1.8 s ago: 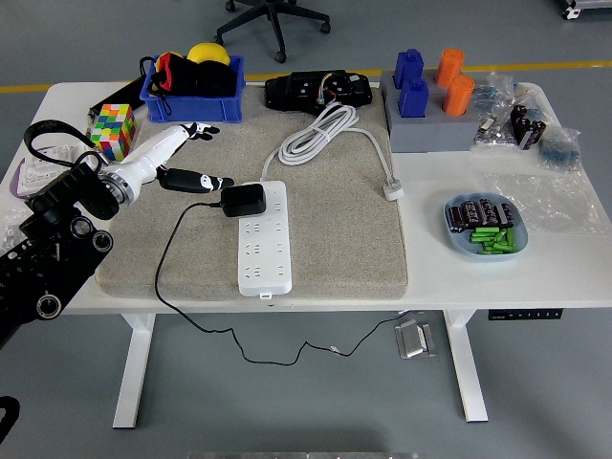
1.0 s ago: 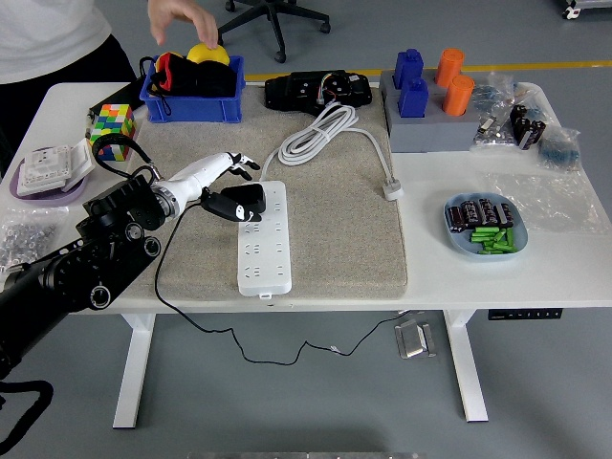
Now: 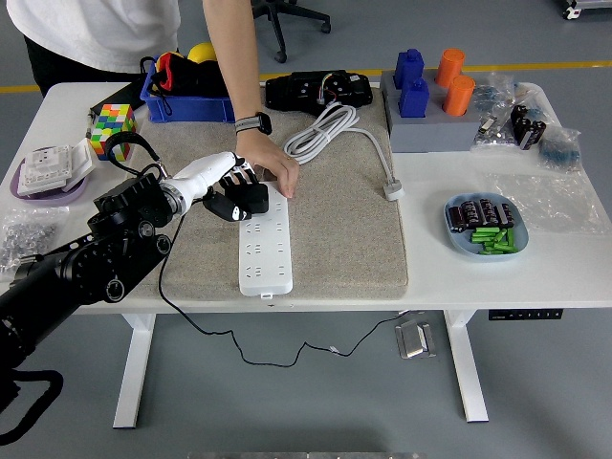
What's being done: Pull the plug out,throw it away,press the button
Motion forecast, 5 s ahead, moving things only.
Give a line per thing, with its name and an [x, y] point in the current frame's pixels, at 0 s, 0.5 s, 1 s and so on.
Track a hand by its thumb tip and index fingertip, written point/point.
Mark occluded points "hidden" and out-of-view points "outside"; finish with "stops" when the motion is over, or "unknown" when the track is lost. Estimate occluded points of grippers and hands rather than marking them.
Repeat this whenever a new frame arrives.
black power adapter plug: [246, 199] [239, 182] [213, 180] [179, 196] [174, 204] [166, 207] hidden hidden hidden hidden hidden
white and black robot hand: [251, 216]/[255, 183] [245, 199]/[246, 165] [219, 197]/[217, 163] [187, 212]/[184, 180] [188, 215]/[184, 180] [208, 199]/[206, 153] [250, 187]/[255, 150] [259, 188]/[273, 179] [256, 187]/[272, 191] [253, 188]/[268, 193] [249, 189]/[265, 194]

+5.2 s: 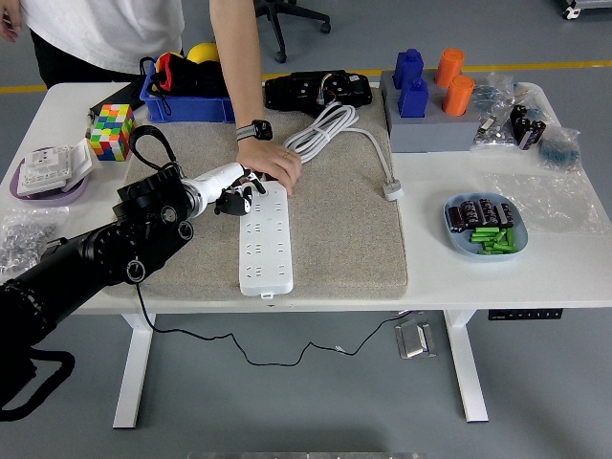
white and black robot hand: [249, 188]/[264, 193] [251, 184]/[266, 186] [218, 146]/[232, 138] [160, 136]/[156, 106] [127, 134]/[101, 88] [115, 127]/[82, 83] [106, 121]/[67, 78] [99, 120]/[60, 77] [101, 123]/[64, 83] stops
human hand with wristwatch on the right: [243, 178]/[289, 193] [243, 177]/[289, 193] [241, 164]/[293, 184] outside outside outside outside outside outside outside outside
human hand on the left: [19, 31]/[13, 41] [20, 31]/[15, 41] [5, 32]/[1, 40] outside outside outside outside outside outside outside outside

